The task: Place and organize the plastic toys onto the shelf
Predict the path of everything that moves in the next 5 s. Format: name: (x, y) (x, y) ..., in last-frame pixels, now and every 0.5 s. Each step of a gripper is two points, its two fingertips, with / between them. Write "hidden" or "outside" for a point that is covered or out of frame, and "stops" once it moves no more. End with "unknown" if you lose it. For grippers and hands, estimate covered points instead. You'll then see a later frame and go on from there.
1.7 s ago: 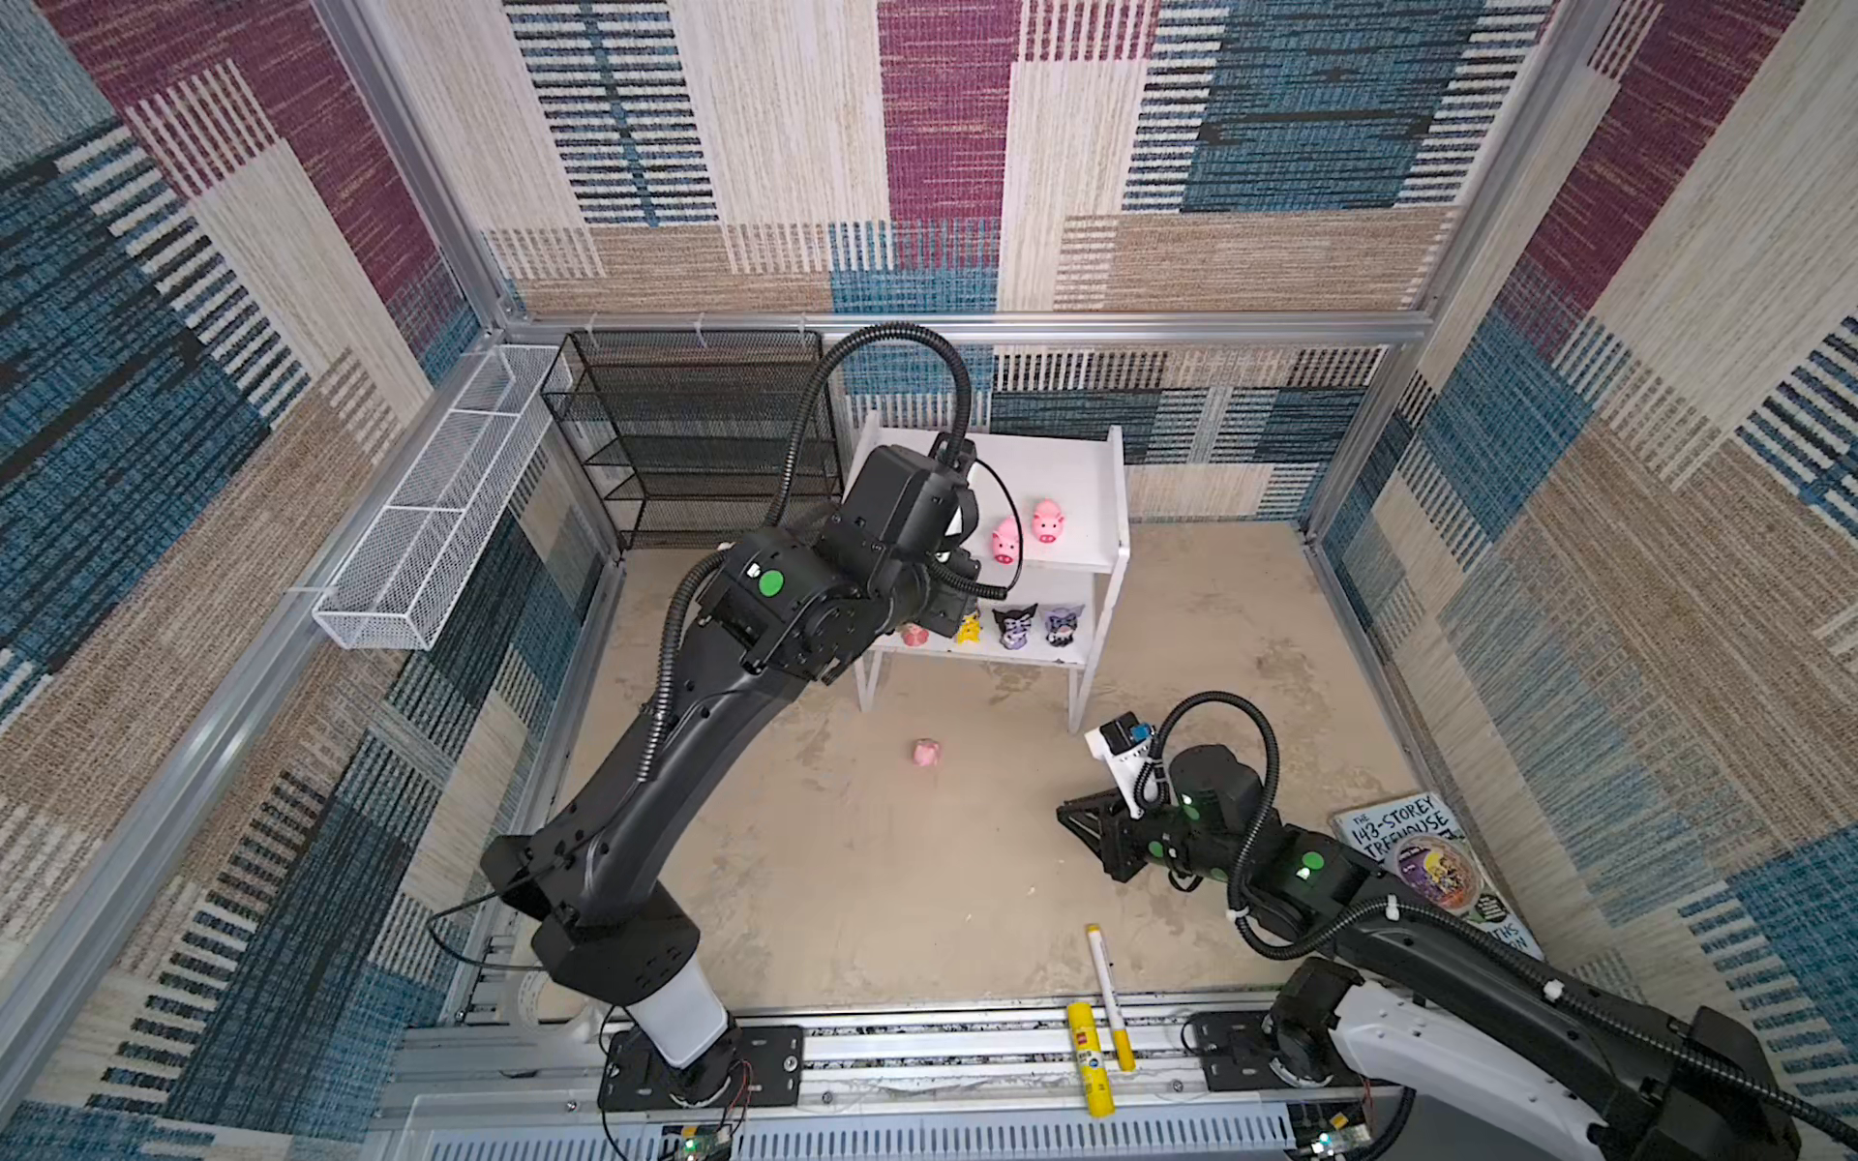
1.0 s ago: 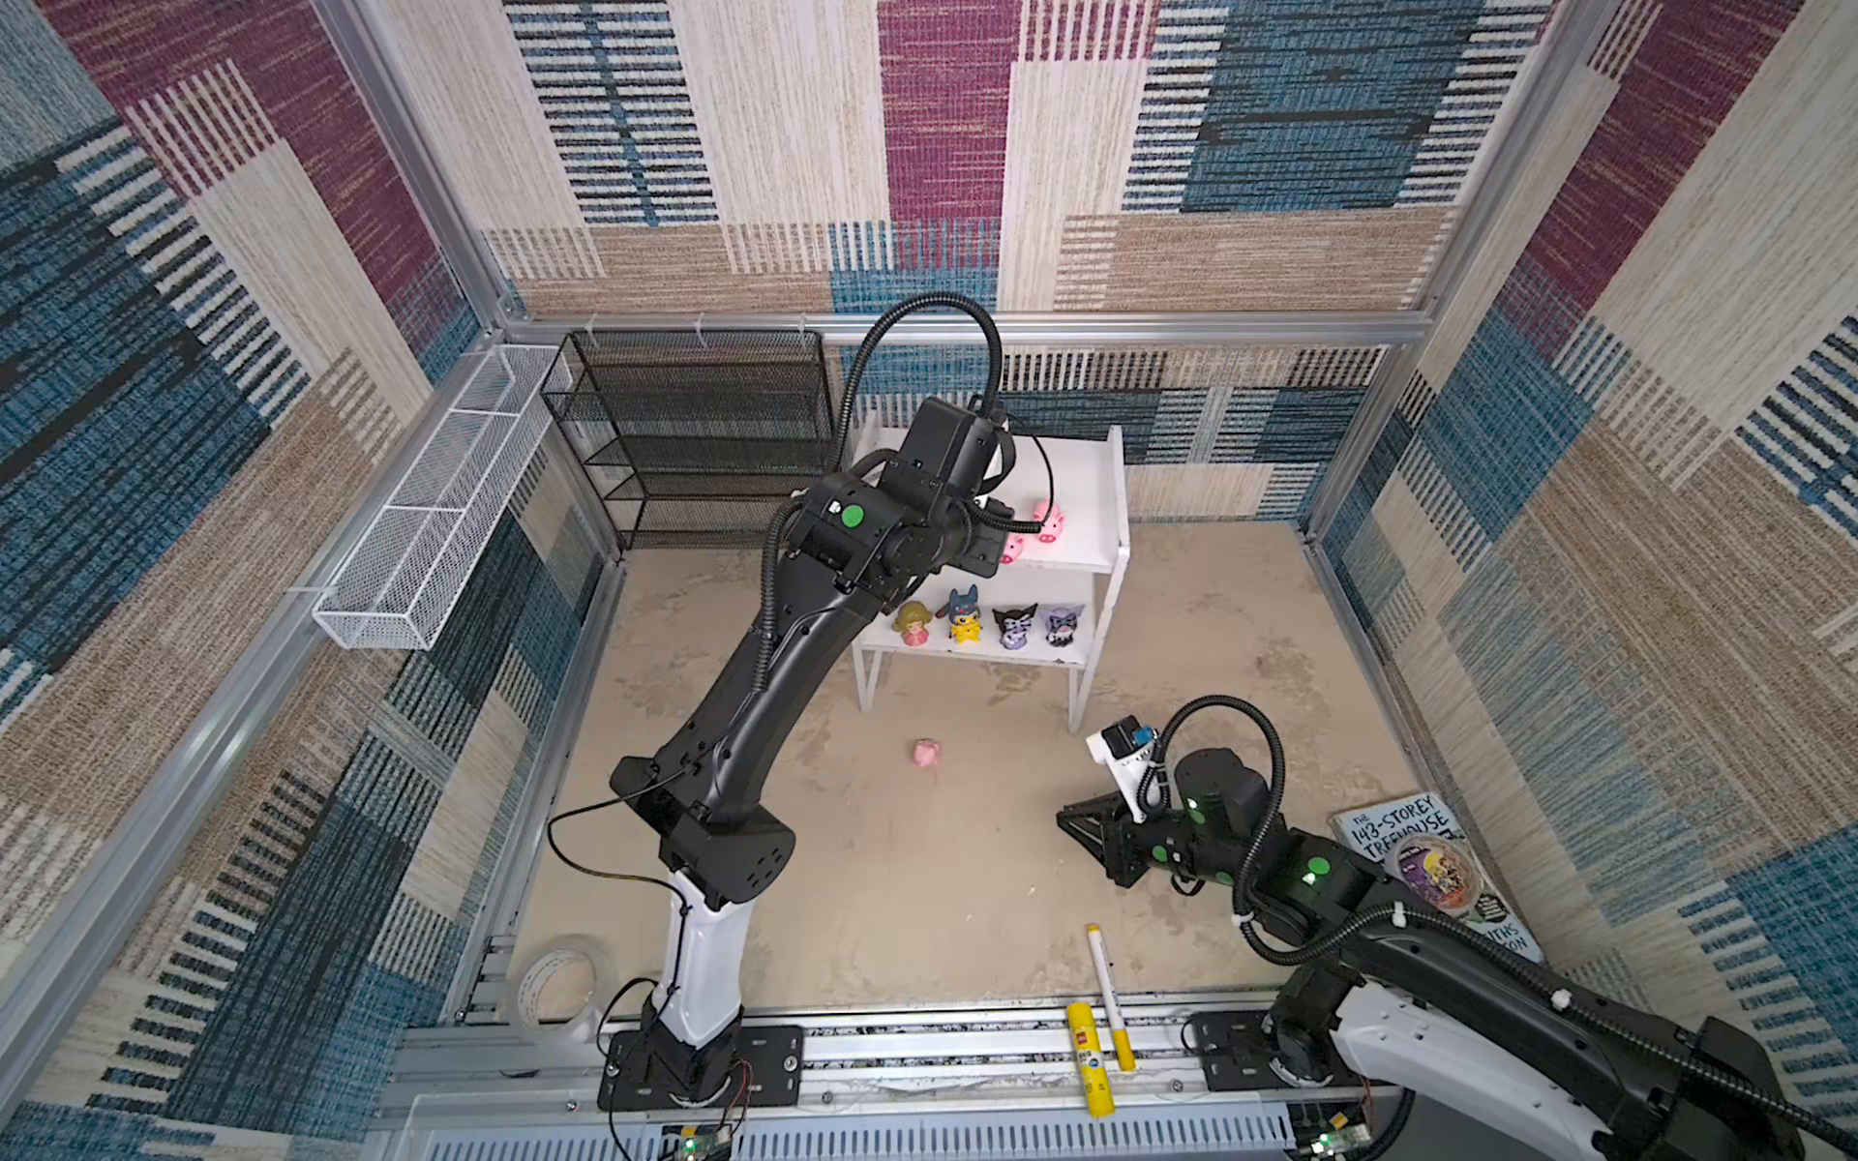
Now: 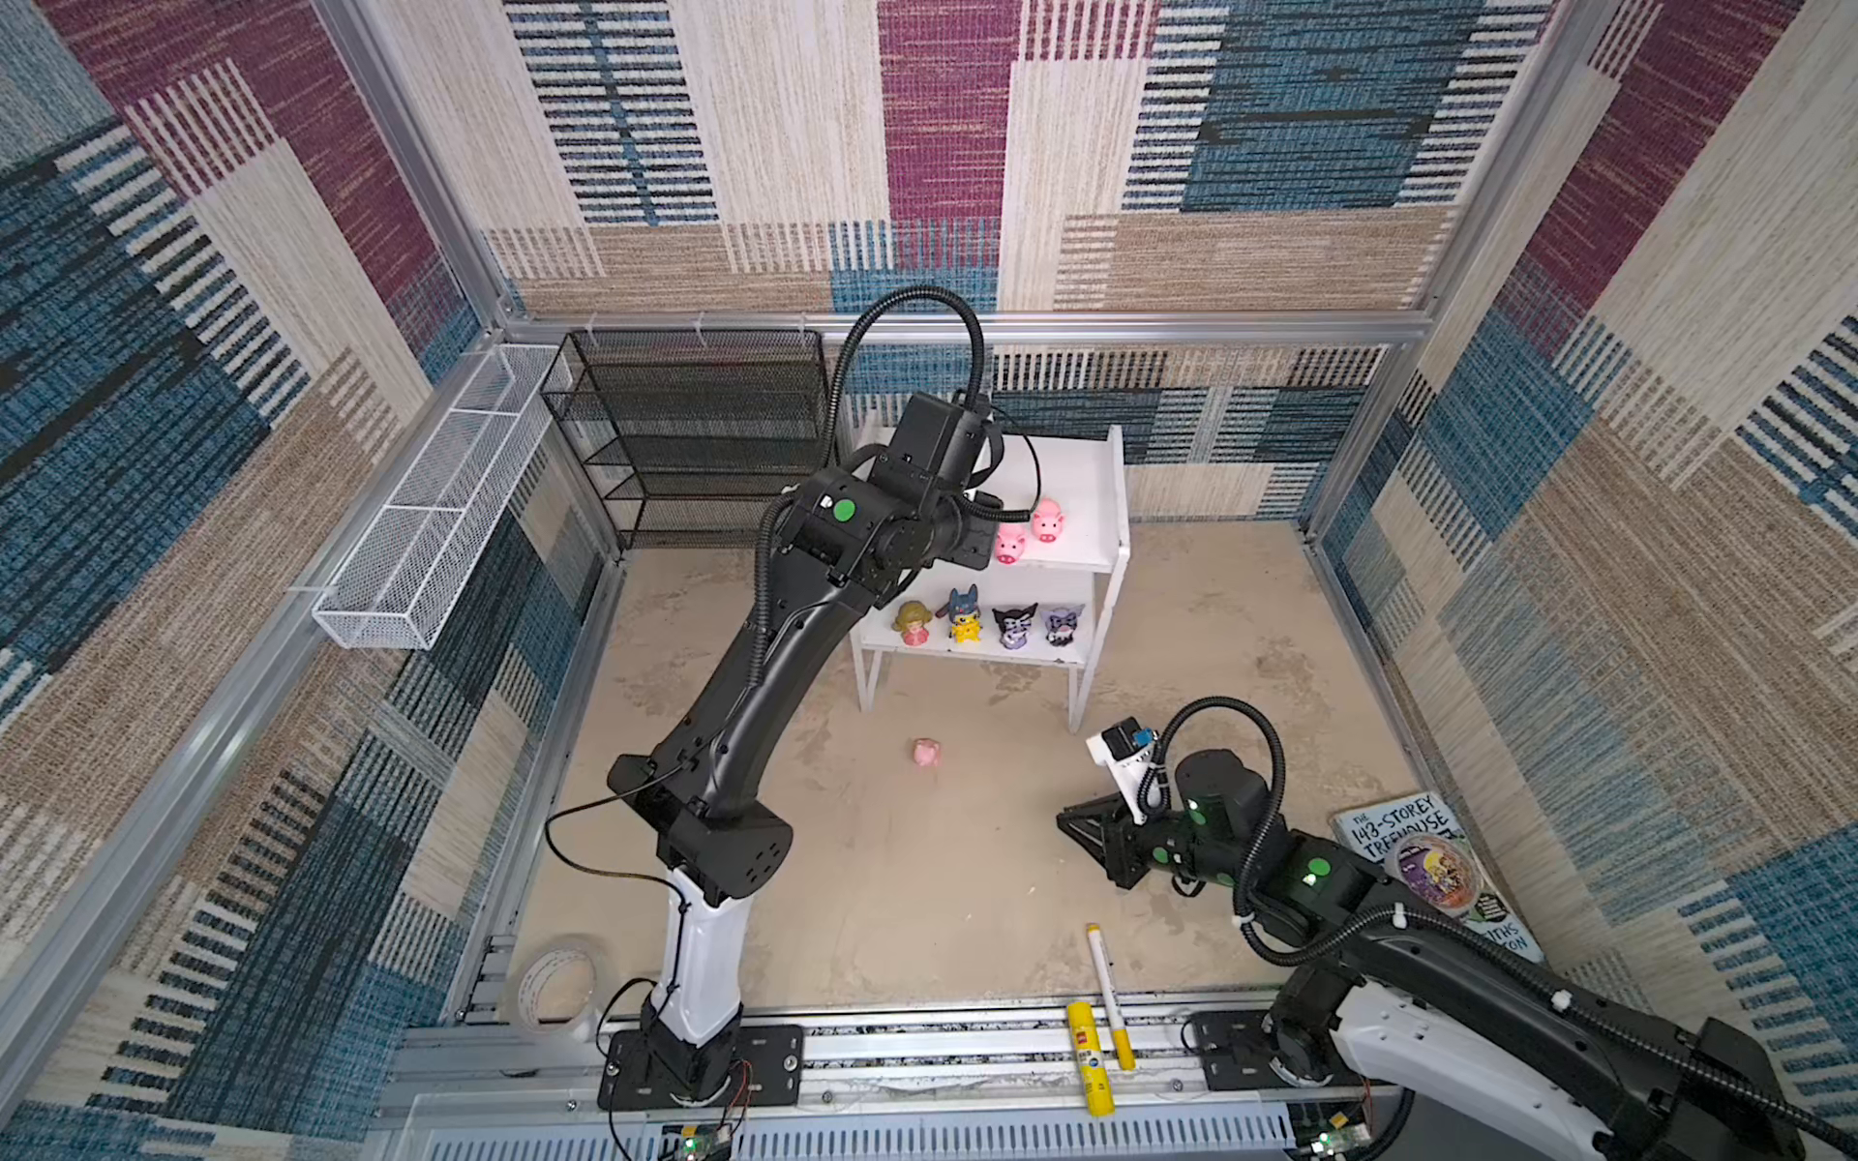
robot's left gripper: (950, 513)/(985, 522) (931, 501)/(984, 515) (964, 580)/(992, 594) (991, 560)/(1015, 572) (1003, 548)/(1020, 557) (1006, 534)/(1024, 542) (938, 614)/(984, 644) (893, 792)/(943, 820) (897, 775)/(943, 791) (902, 750)/(937, 760) (915, 752)/(928, 757)
robot's right gripper: (1057, 822)/(1065, 816) (1057, 822)/(1065, 816) (1055, 821)/(1063, 815) (1058, 819)/(1066, 812) (1058, 818)/(1066, 812) (1058, 818)/(1066, 812) (1052, 821)/(1072, 806) (1022, 824)/(1058, 799) (1021, 811)/(1060, 789) stops

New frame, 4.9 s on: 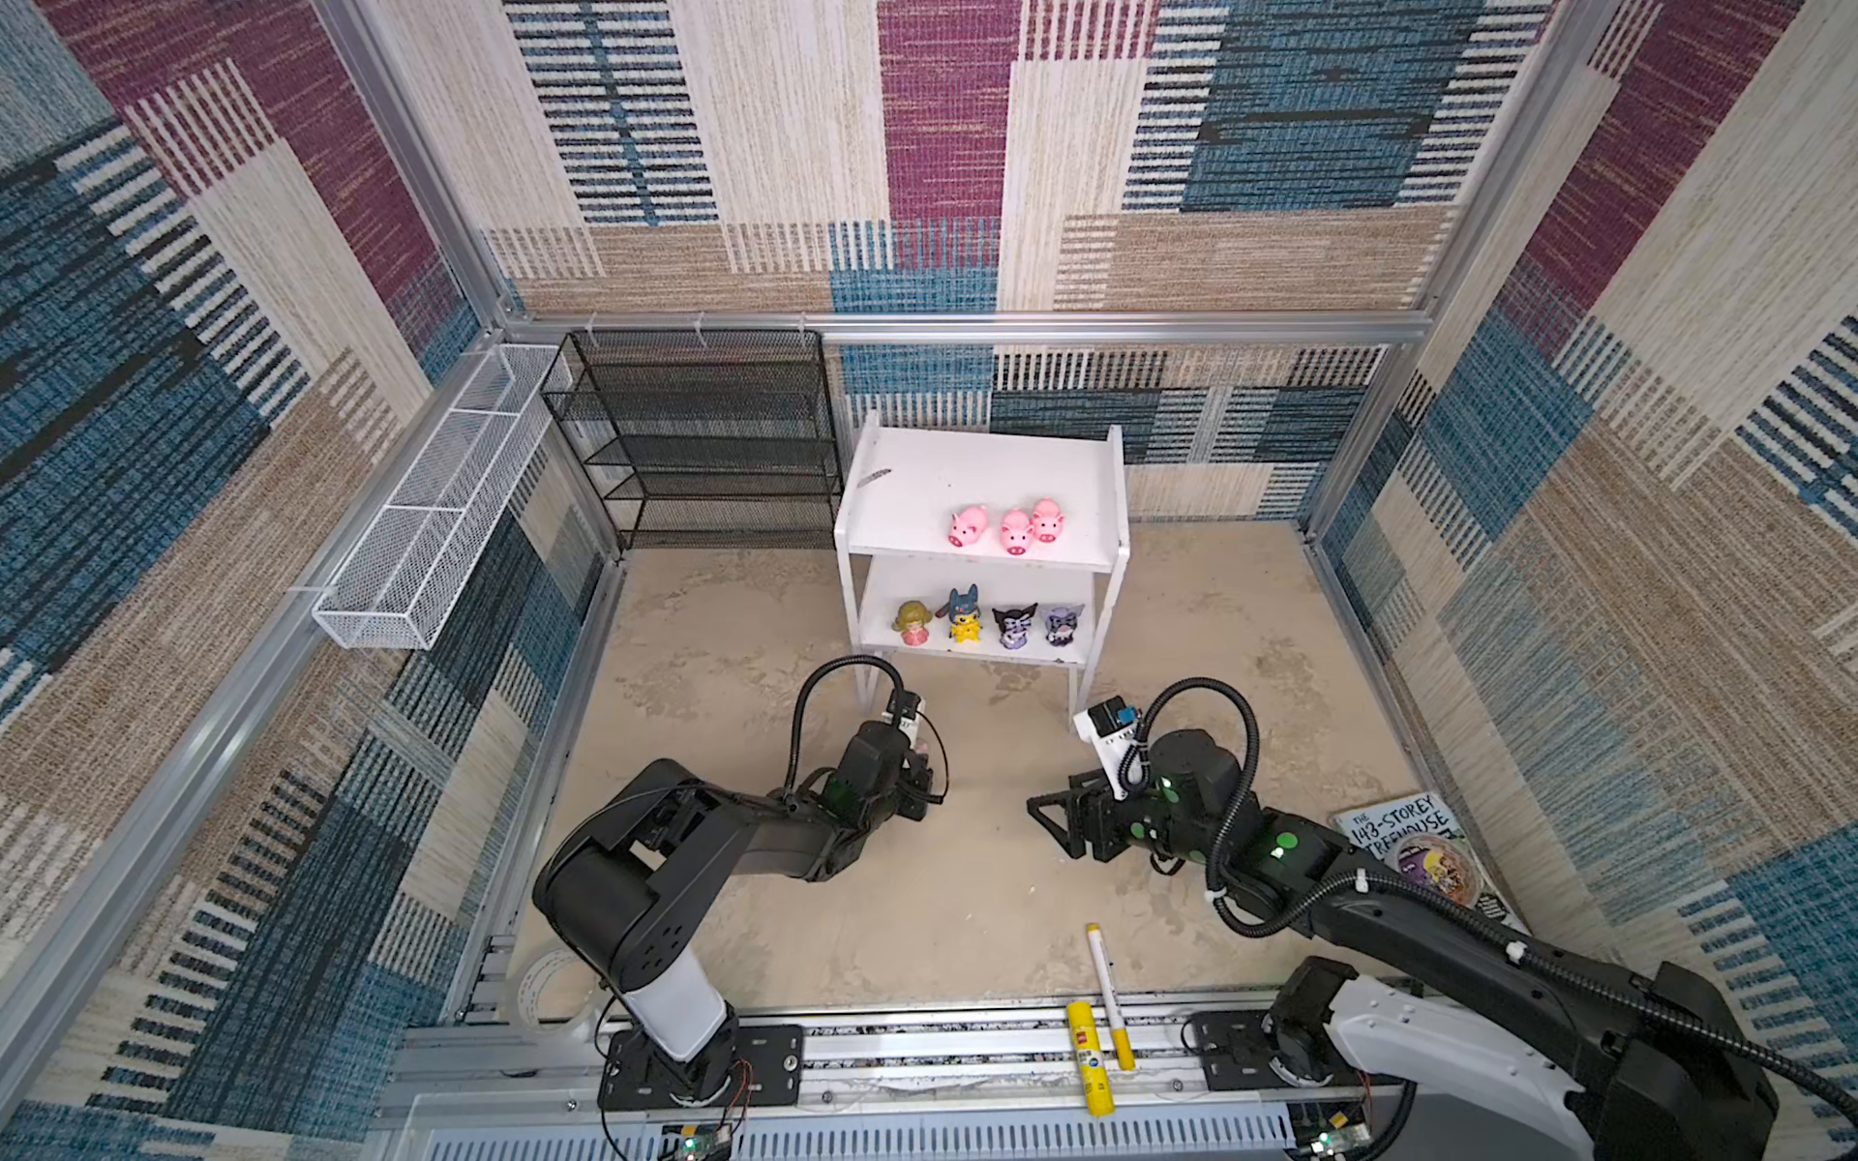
pink toy pig: hidden hidden hidden (990, 871) (984, 872) (979, 873) (973, 875) (964, 871) (958, 864) (949, 863) (941, 866)
robot's left gripper: (910, 755)/(927, 760) (919, 757)/(930, 762) (973, 842)/(980, 856) (995, 878)/(996, 897) (1000, 886)/(1000, 904) (998, 885)/(999, 909) (867, 802)/(910, 846) (865, 799)/(913, 837) (869, 801)/(917, 841) (864, 835)/(911, 856) (842, 870)/(891, 878)
robot's right gripper: (1029, 806)/(1068, 785) (1024, 810)/(1059, 783) (1020, 834)/(1031, 786) (1032, 898)/(1018, 839) (1011, 917)/(995, 870) (999, 888)/(994, 869) (987, 883)/(991, 878) (973, 877)/(980, 874) (975, 841)/(991, 837) (983, 849)/(991, 845) (954, 887)/(960, 884)

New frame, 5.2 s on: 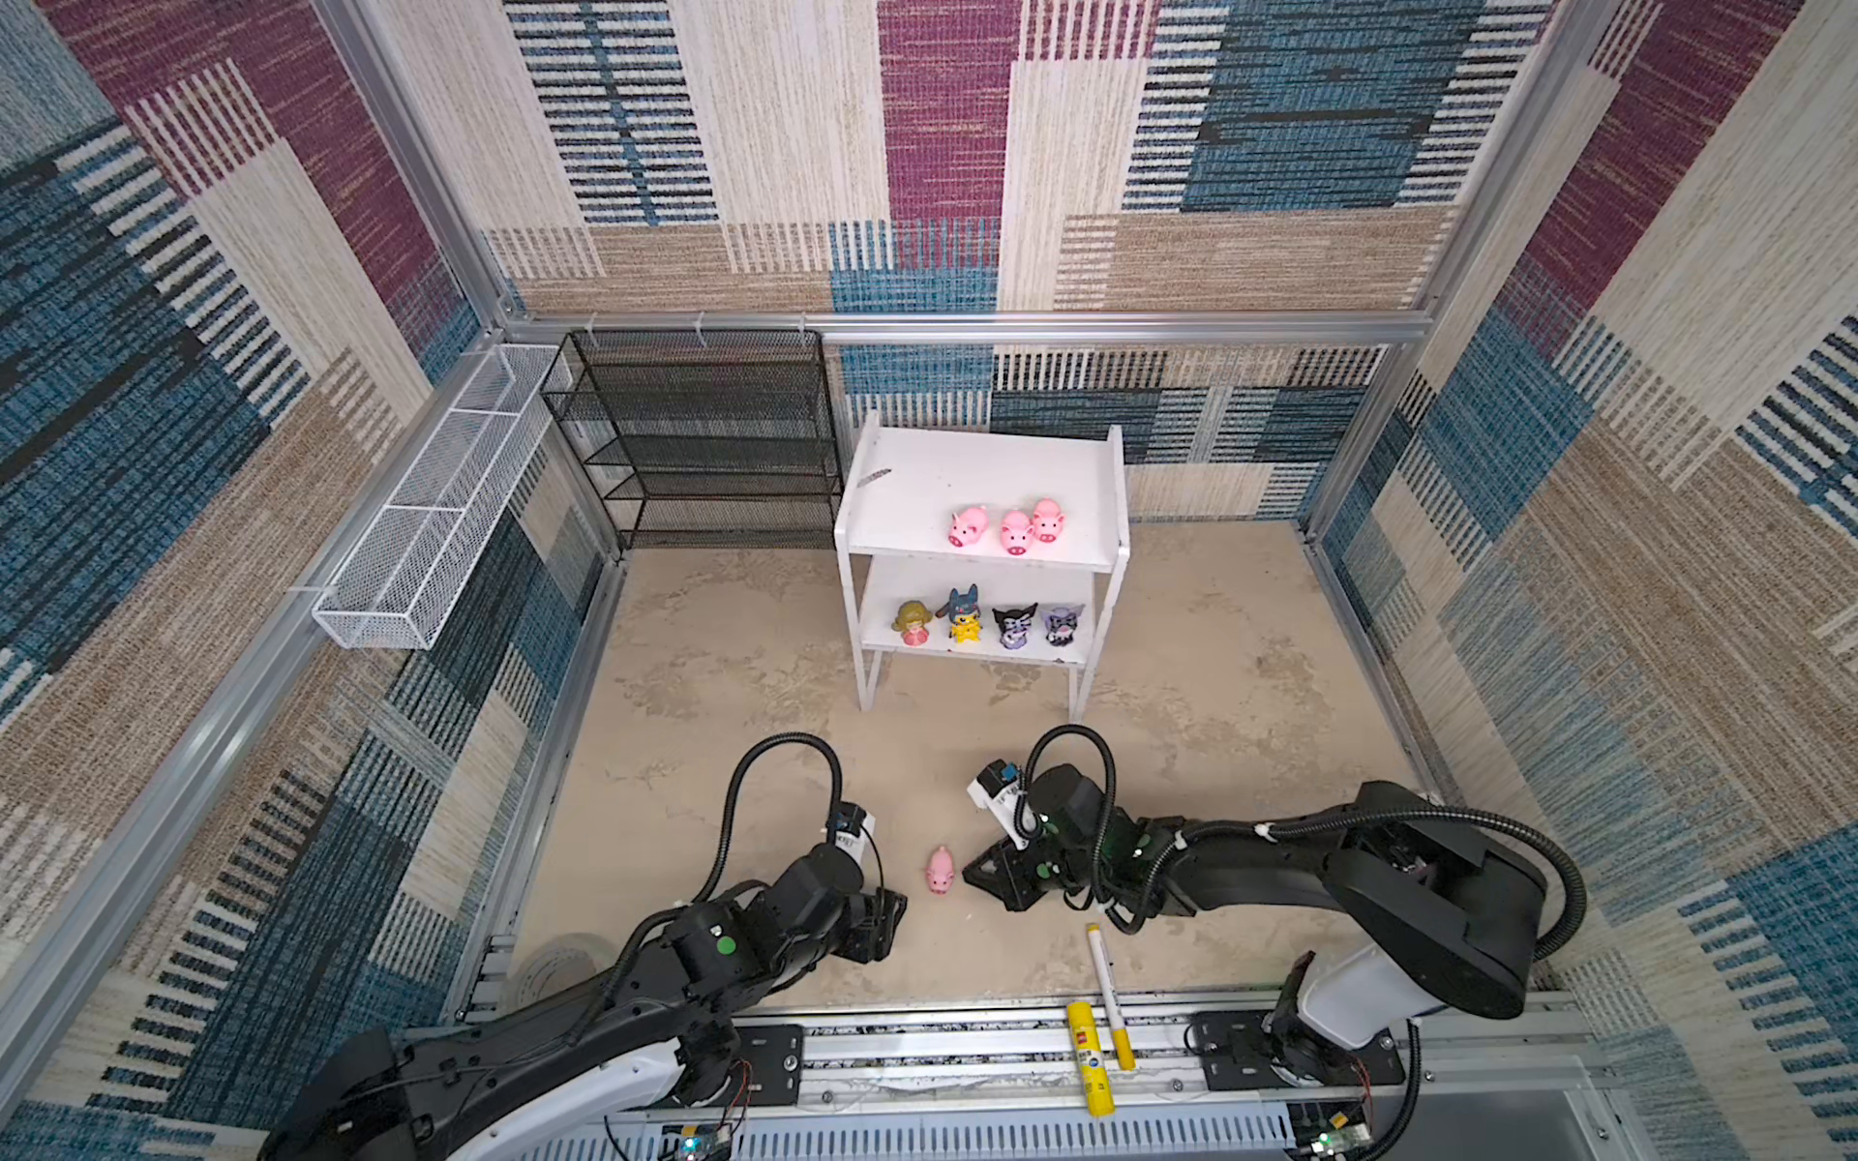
pink toy pig: (938, 868) hidden hidden hidden hidden hidden hidden hidden hidden hidden (912, 522)
robot's left gripper: (855, 890)/(904, 902) (914, 877)/(962, 899) (930, 864)/(958, 877) (938, 851)/(950, 857) (919, 674)/(933, 680) (922, 542)/(938, 551) (927, 506)/(942, 514) (906, 511)/(928, 523) (902, 510)/(930, 524) (875, 483)/(935, 512) (690, 597)/(769, 598)
robot's right gripper: (965, 876)/(972, 871) (1011, 838)/(1021, 833) (1026, 826)/(1036, 822) (1032, 821)/(1042, 817) (1041, 817)/(1052, 812) (1045, 812)/(1073, 781) (1117, 708)/(1181, 647) (1120, 704)/(1189, 645) (1120, 708)/(1189, 650) (1109, 702)/(1179, 652) (1192, 678)/(1276, 697)

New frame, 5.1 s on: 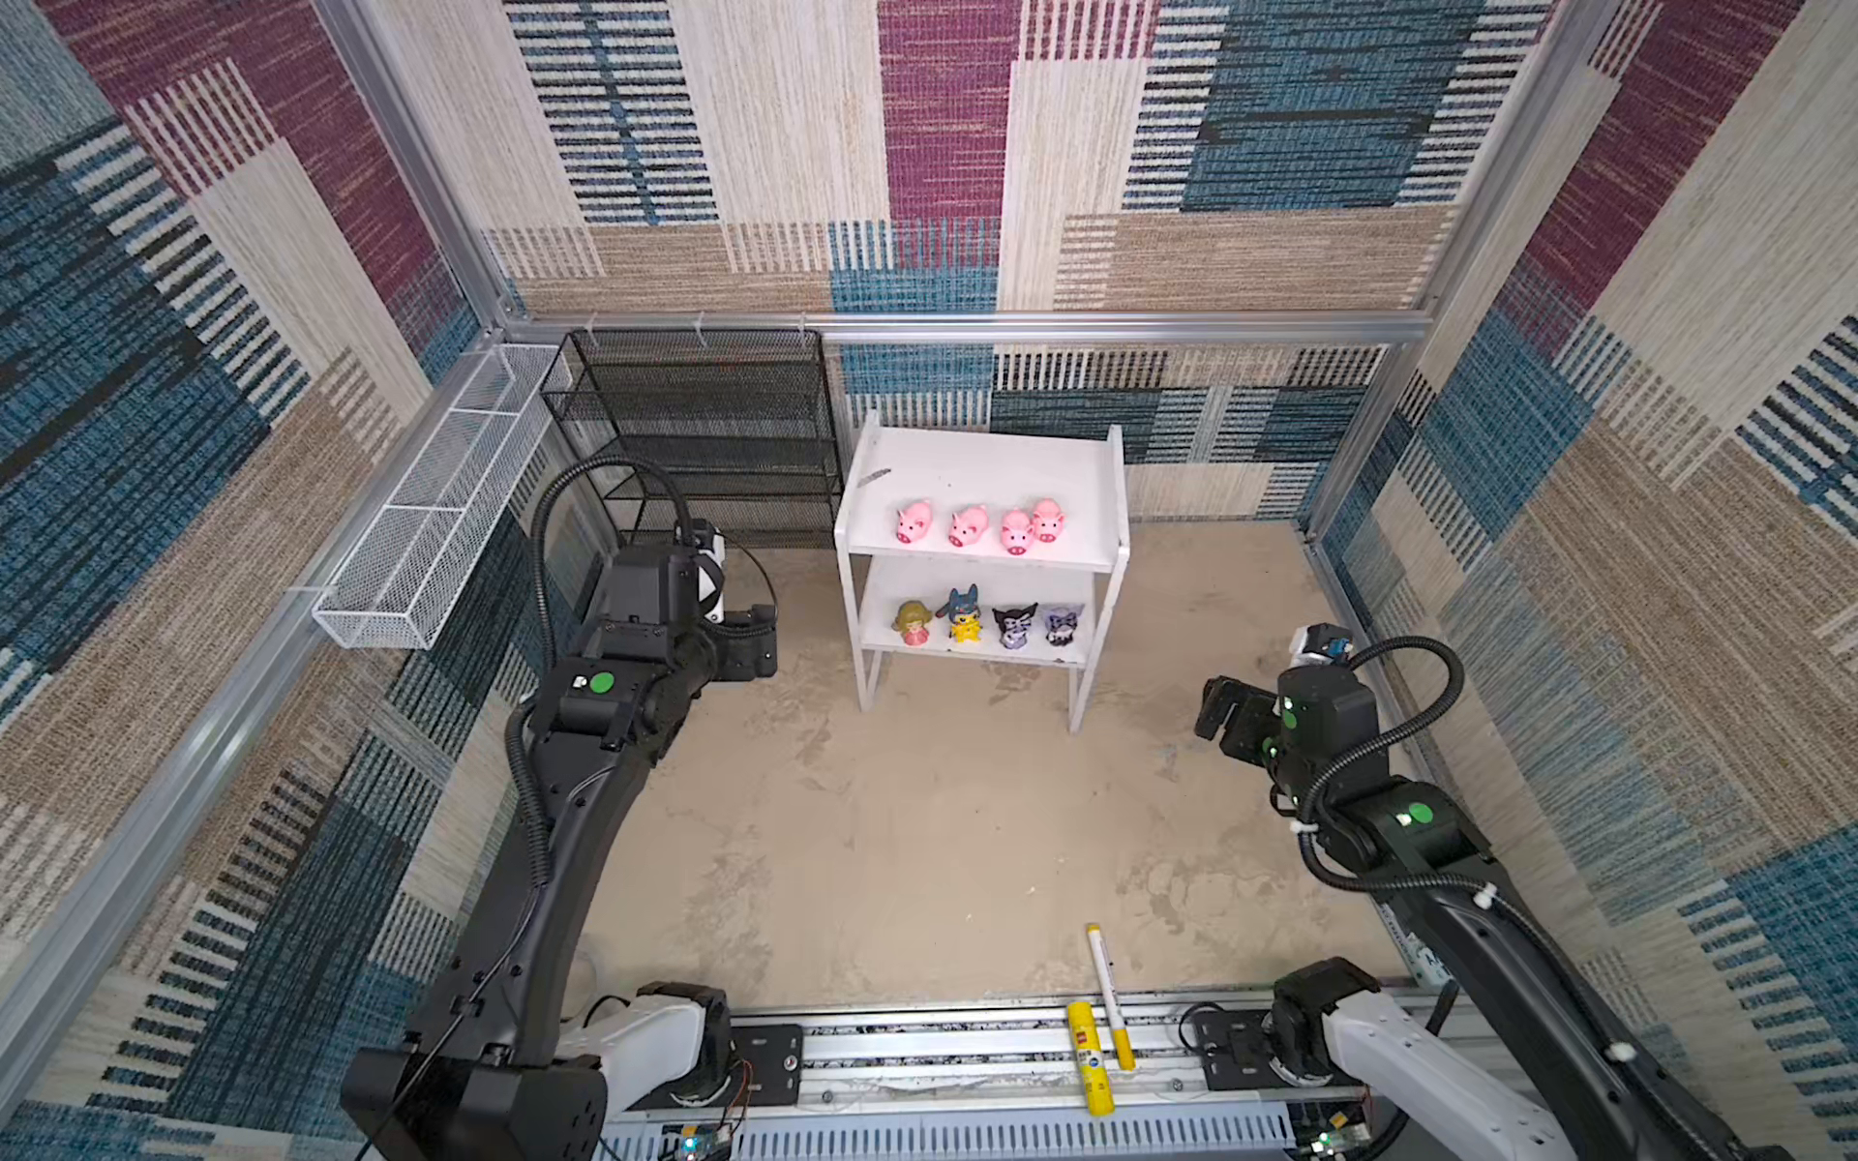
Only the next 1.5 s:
robot's left gripper: (694, 626)/(770, 625) (685, 734)/(752, 724) (700, 720)/(766, 717) (696, 702)/(768, 698)
robot's right gripper: (1209, 686)/(1291, 713) (1190, 700)/(1265, 713) (1191, 686)/(1267, 687) (1195, 675)/(1270, 675)

